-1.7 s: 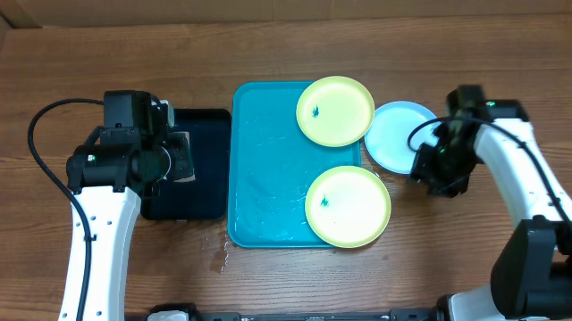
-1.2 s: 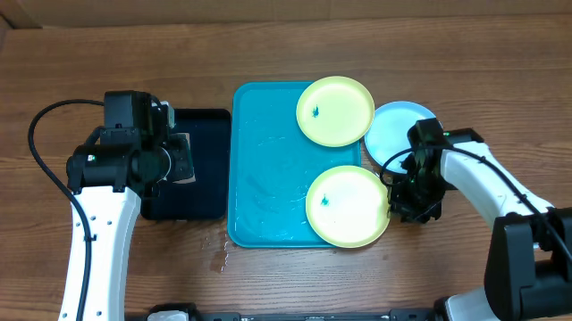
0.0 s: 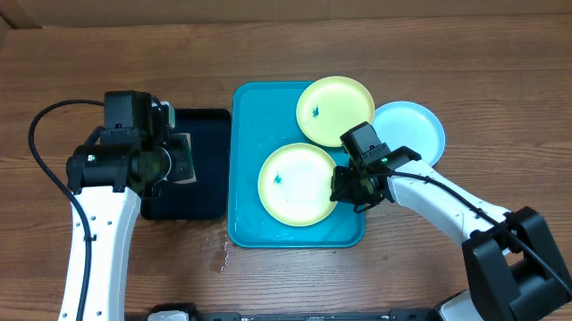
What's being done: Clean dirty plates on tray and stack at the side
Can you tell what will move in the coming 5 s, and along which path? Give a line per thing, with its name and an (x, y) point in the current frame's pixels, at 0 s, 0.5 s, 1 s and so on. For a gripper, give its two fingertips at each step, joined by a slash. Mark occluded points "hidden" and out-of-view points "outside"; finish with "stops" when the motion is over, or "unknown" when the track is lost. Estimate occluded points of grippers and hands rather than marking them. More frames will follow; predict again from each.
yellow plate: (299, 185) (299, 186) (295, 186) (291, 185) (286, 182) (285, 182) (283, 179) stops
robot's left gripper: (179, 162)/(179, 162) (179, 163)/(179, 162) (179, 163)/(179, 163) (179, 164)/(179, 164) (179, 164)/(179, 164) (179, 164)/(179, 164) (179, 164)/(179, 164) (183, 159)/(183, 159) (185, 159)/(185, 159) (192, 163)/(192, 163) (192, 163)/(193, 163)
robot's right gripper: (337, 194)/(340, 195) (336, 191)/(346, 194) (330, 197)/(339, 200) (322, 206)/(328, 208) (326, 192)/(327, 192) (315, 190)/(331, 196) (322, 200)/(323, 200) (318, 187)/(325, 190) (318, 188)/(326, 191) (314, 186)/(328, 191) (314, 186)/(328, 191)

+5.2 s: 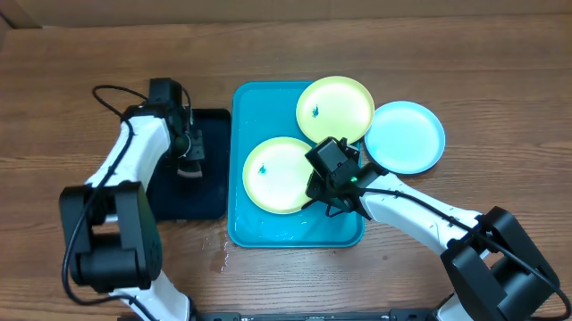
green sponge: (189, 160) (181, 128) (198, 113) (271, 143) (262, 159) (259, 166) (257, 169) (267, 172) (287, 171) (267, 160) (256, 163)
robot's left gripper: (189, 159)/(189, 159) (175, 128)/(175, 128) (195, 116)/(195, 116) (266, 143)/(266, 143) (260, 160)/(260, 160) (260, 166)/(260, 166) (256, 170)/(257, 170) (263, 176)/(264, 176) (289, 165)/(289, 165) (263, 162)/(263, 162) (257, 164)/(257, 164)
robot's right gripper: (315, 186)/(328, 191) (319, 191)/(326, 193) (318, 189)/(318, 189) (317, 189)/(318, 189) (313, 186)/(320, 189) (315, 187)/(318, 188) (315, 187)/(318, 188) (317, 188)/(317, 188) (317, 188)/(317, 188) (316, 188)/(317, 189) (314, 187)/(322, 190)

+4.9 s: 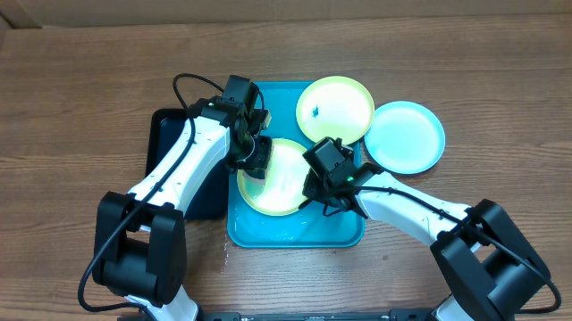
green sponge: (256, 163) (256, 163) (256, 163) (256, 163) (256, 163) (256, 166) (256, 171) (262, 174) (280, 170) (260, 165) (257, 175)
robot's left gripper: (258, 164)/(258, 164) (257, 163)/(257, 163) (258, 164)/(258, 164) (257, 164)/(258, 164) (257, 164)/(257, 164) (257, 163)/(257, 163) (256, 162)/(256, 162) (259, 178)/(259, 178) (282, 166)/(282, 166) (259, 168)/(259, 168) (251, 168)/(263, 169)

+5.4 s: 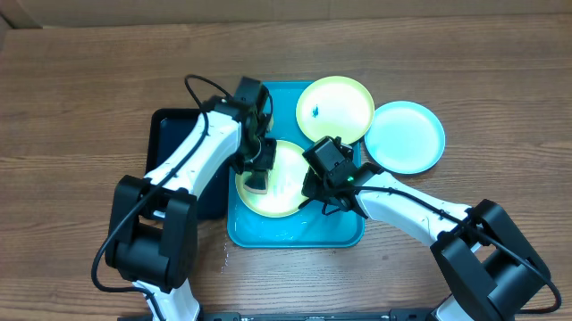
green sponge: (257, 174) (257, 173) (256, 173) (255, 173) (259, 177) (282, 156) (254, 176) (288, 178) (264, 175) (261, 175) (278, 168)
robot's left gripper: (256, 169)/(265, 169) (254, 176)/(260, 176) (257, 171)/(259, 172) (252, 171)/(253, 171) (262, 179)/(262, 179) (281, 154)/(281, 154) (255, 175)/(255, 175) (286, 175)/(287, 175) (264, 161)/(264, 161) (262, 178)/(262, 178) (276, 156)/(276, 156)

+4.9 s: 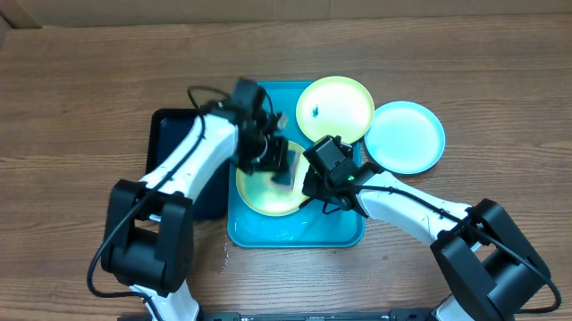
yellow plate: (275, 177) (275, 177) (275, 177) (275, 177) (275, 177) (274, 174) (283, 171) (264, 143) (225, 127) (193, 120) (179, 78)
green sponge: (286, 168) (245, 171) (205, 175) (191, 175) stops
robot's left gripper: (284, 168)/(284, 168) (206, 147)/(206, 147) (185, 169)/(193, 168) (170, 140)/(195, 134) (69, 160)/(116, 124) stops
robot's right gripper: (316, 186)/(316, 186) (316, 186)/(316, 186) (316, 186)/(316, 186) (309, 183)/(322, 187) (312, 182)/(317, 184) (312, 181)/(318, 183) (320, 187)/(320, 188) (312, 139)/(313, 139) (257, 144)/(257, 144) (243, 120)/(243, 120) (233, 71)/(233, 71)

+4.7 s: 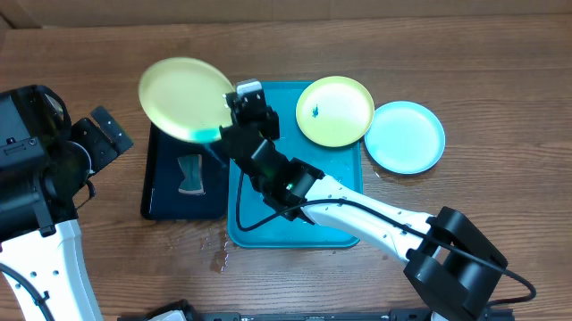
yellow plate: (187, 100) (174, 64) (171, 67) (160, 67) (160, 80) (192, 120) (260, 118) (378, 105) (432, 117) (416, 133) (404, 136)
robot's right gripper: (240, 96)/(240, 96) (231, 60)/(232, 60) (221, 63)/(222, 63) (216, 62)/(216, 62) (211, 65)/(212, 65) (241, 113)/(241, 113) (296, 93)/(296, 93) (434, 108)/(434, 108) (474, 140)/(474, 140) (451, 159)/(451, 159) (433, 152)/(446, 164)

